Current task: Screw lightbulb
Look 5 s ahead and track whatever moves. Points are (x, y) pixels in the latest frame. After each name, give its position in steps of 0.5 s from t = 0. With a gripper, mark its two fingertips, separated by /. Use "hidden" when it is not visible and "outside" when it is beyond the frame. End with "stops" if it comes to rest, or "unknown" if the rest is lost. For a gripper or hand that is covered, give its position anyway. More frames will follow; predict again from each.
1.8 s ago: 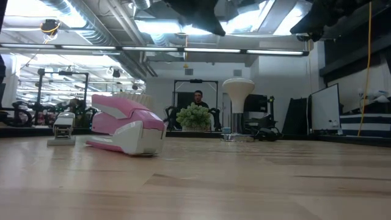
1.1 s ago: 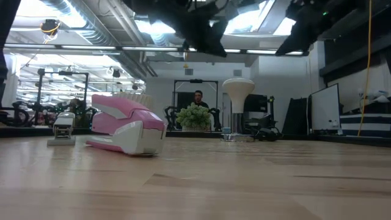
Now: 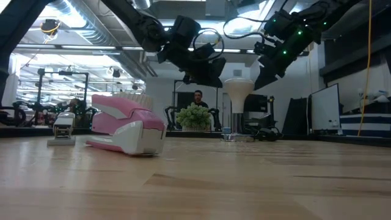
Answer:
white light bulb: (238, 94) (248, 90) (247, 90) (245, 91) (243, 92) (243, 92) (243, 92) (244, 92) (245, 91) (246, 91) (248, 90)
bundled black power cord: (265, 134) (265, 134) (265, 134) (265, 134) (265, 134) (265, 134) (265, 134) (264, 134) (263, 134) (261, 134) (254, 134)
robot's left gripper: (223, 87)/(223, 87) (231, 86)/(231, 86) (233, 88)/(233, 88) (221, 105)/(221, 105) (213, 86)/(213, 86) (223, 74)/(223, 74) (223, 74)/(223, 74) (227, 82)/(227, 82) (228, 83)/(228, 83) (231, 81)/(231, 81) (237, 80)/(237, 80)
robot's right gripper: (253, 87)/(253, 87) (252, 88)/(253, 88) (252, 88)/(252, 88) (258, 88)/(258, 88) (280, 75)/(280, 75) (277, 86)/(277, 86) (267, 73)/(267, 73) (262, 78)/(262, 78) (261, 77)/(261, 77) (261, 78)/(261, 78) (256, 83)/(256, 83)

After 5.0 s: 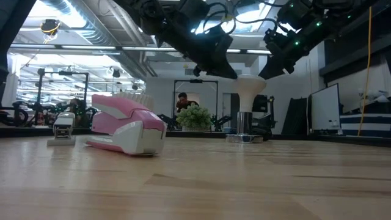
white light bulb: (248, 90) (246, 89) (246, 89) (246, 89) (246, 89) (245, 89) (249, 88) (249, 88) (248, 88) (247, 89) (258, 86)
chrome lamp base with socket: (244, 130) (245, 130) (245, 130) (245, 130) (245, 130) (245, 130) (248, 130) (250, 130) (249, 130) (247, 130) (258, 130)
bundled black power cord: (254, 134) (238, 134) (238, 134) (238, 134) (238, 134) (237, 134) (236, 134) (236, 134) (236, 134) (236, 134) (227, 134)
robot's left gripper: (237, 80)/(237, 80) (240, 76)/(240, 76) (235, 57)/(235, 57) (232, 75)/(232, 75) (233, 78)/(233, 78) (233, 79)/(233, 79) (241, 74)/(241, 74) (243, 64)/(243, 64) (231, 74)/(231, 74) (231, 81)/(231, 81) (239, 78)/(239, 78)
robot's right gripper: (256, 83)/(256, 83) (250, 75)/(250, 75) (269, 54)/(269, 54) (268, 69)/(268, 69) (265, 73)/(265, 73) (260, 78)/(260, 78) (260, 78)/(260, 78) (262, 65)/(262, 65) (266, 64)/(266, 64) (264, 76)/(264, 76) (266, 80)/(266, 80)

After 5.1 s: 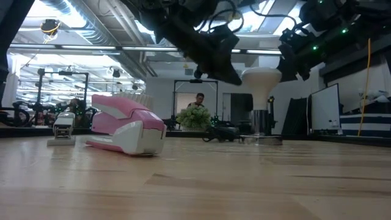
robot's left gripper: (240, 82)/(240, 82) (240, 71)/(240, 71) (234, 63)/(234, 63) (239, 75)/(239, 75) (243, 76)/(243, 76) (246, 78)/(246, 78) (242, 80)/(242, 80) (238, 81)/(238, 81) (244, 72)/(244, 72) (247, 71)/(247, 71) (244, 75)/(244, 75)
robot's right gripper: (265, 81)/(265, 81) (263, 72)/(263, 72) (279, 54)/(279, 54) (280, 72)/(280, 72) (279, 74)/(279, 74) (268, 84)/(268, 84) (258, 87)/(258, 87) (272, 64)/(272, 64) (284, 53)/(284, 53) (280, 70)/(280, 70) (277, 70)/(277, 70)

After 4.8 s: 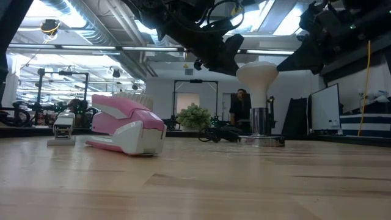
white light bulb: (258, 81) (258, 82) (259, 82) (263, 82) (267, 82) (264, 82) (266, 82) (266, 82) (264, 83) (266, 83) (268, 82)
chrome lamp base with socket: (260, 130) (262, 130) (263, 130) (267, 130) (269, 130) (266, 130) (266, 130) (266, 130) (265, 130) (266, 130) (271, 129)
bundled black power cord: (219, 134) (219, 134) (219, 134) (223, 134) (228, 135) (233, 135) (233, 135) (233, 135) (233, 135) stops
robot's left gripper: (244, 75)/(244, 75) (243, 76)/(243, 76) (244, 75)/(244, 75) (243, 76)/(243, 76) (249, 71)/(249, 71) (252, 65)/(252, 65) (247, 47)/(247, 47) (243, 67)/(243, 67) (247, 74)/(247, 74) (250, 74)/(250, 74) (254, 74)/(254, 74)
robot's right gripper: (277, 69)/(277, 69) (278, 71)/(278, 71) (279, 74)/(279, 74) (281, 77)/(281, 77) (279, 78)/(279, 78) (271, 76)/(271, 76) (283, 38)/(283, 39) (287, 58)/(287, 58) (281, 74)/(281, 74) (282, 76)/(282, 76) (284, 81)/(284, 81)

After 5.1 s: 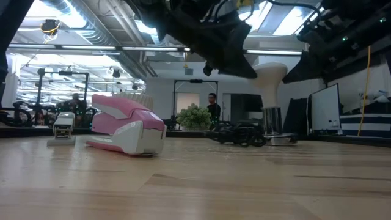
bundled black power cord: (236, 134) (222, 134) stops
robot's left gripper: (254, 76)/(254, 76) (257, 66)/(257, 66) (251, 35)/(251, 35) (245, 65)/(245, 65) (248, 70)/(248, 70) (249, 71)/(249, 71) (250, 70)/(250, 70) (256, 66)/(256, 66) (260, 58)/(260, 58) (252, 38)/(252, 38) (243, 68)/(243, 68)
robot's right gripper: (283, 81)/(283, 81) (283, 80)/(283, 80) (300, 59)/(300, 59) (292, 59)/(292, 59) (285, 65)/(285, 65) (284, 68)/(284, 68) (285, 71)/(285, 71) (285, 73)/(285, 73) (281, 62)/(281, 62) (292, 23)/(292, 23) (289, 60)/(289, 60)

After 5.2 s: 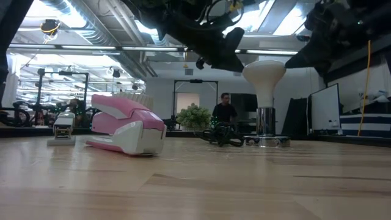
white light bulb: (265, 81) (264, 81) (272, 80) (272, 80) (272, 80) (272, 80) (272, 80) (272, 80) (270, 80) (266, 82) (266, 82)
bundled black power cord: (220, 134) (222, 134) (233, 135) (236, 135) (238, 135) (241, 135) (241, 135) (241, 135) (246, 135) (271, 136) (277, 136)
robot's left gripper: (244, 70)/(244, 70) (246, 72)/(246, 72) (254, 65)/(254, 65) (256, 60)/(256, 60) (254, 44)/(254, 44) (255, 42)/(255, 42) (247, 53)/(247, 53) (248, 69)/(248, 69) (252, 68)/(252, 68) (258, 63)/(258, 63) (267, 45)/(267, 45)
robot's right gripper: (286, 66)/(286, 66) (286, 68)/(286, 68) (286, 71)/(286, 71) (283, 67)/(283, 67) (286, 41)/(286, 41) (307, 42)/(307, 42) (303, 53)/(303, 53) (294, 66)/(294, 66) (291, 65)/(291, 65) (292, 69)/(292, 69) (289, 68)/(289, 68)

